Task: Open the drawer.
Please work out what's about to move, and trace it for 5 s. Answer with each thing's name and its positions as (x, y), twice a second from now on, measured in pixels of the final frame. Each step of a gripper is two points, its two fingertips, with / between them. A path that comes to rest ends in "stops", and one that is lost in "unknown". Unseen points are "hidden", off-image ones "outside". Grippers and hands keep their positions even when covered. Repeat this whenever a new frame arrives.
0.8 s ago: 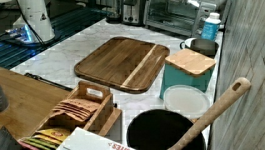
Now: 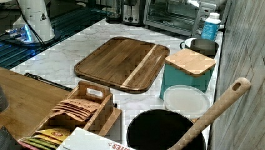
wooden drawer with black handle: (42, 111) (42, 111) (42, 111) (42, 111) (42, 111) (42, 111) (42, 111) (42, 111) (42, 111) (44, 110) (52, 103)
black robot gripper: outside outside (104, 29)/(122, 20) (95, 48)/(114, 38) (86, 68)/(105, 56) (78, 84)/(98, 72) (77, 86)/(99, 76) (72, 89)/(96, 79) (64, 91)/(92, 81) (59, 92)/(89, 81) (70, 88)/(96, 77)

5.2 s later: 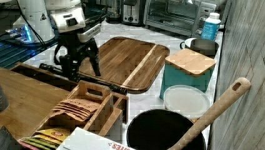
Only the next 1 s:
wooden drawer with black handle: (55, 101) (66, 92) (77, 82)
black robot gripper: (75, 86)/(98, 76) (85, 77)/(107, 68) (96, 68)/(116, 61)

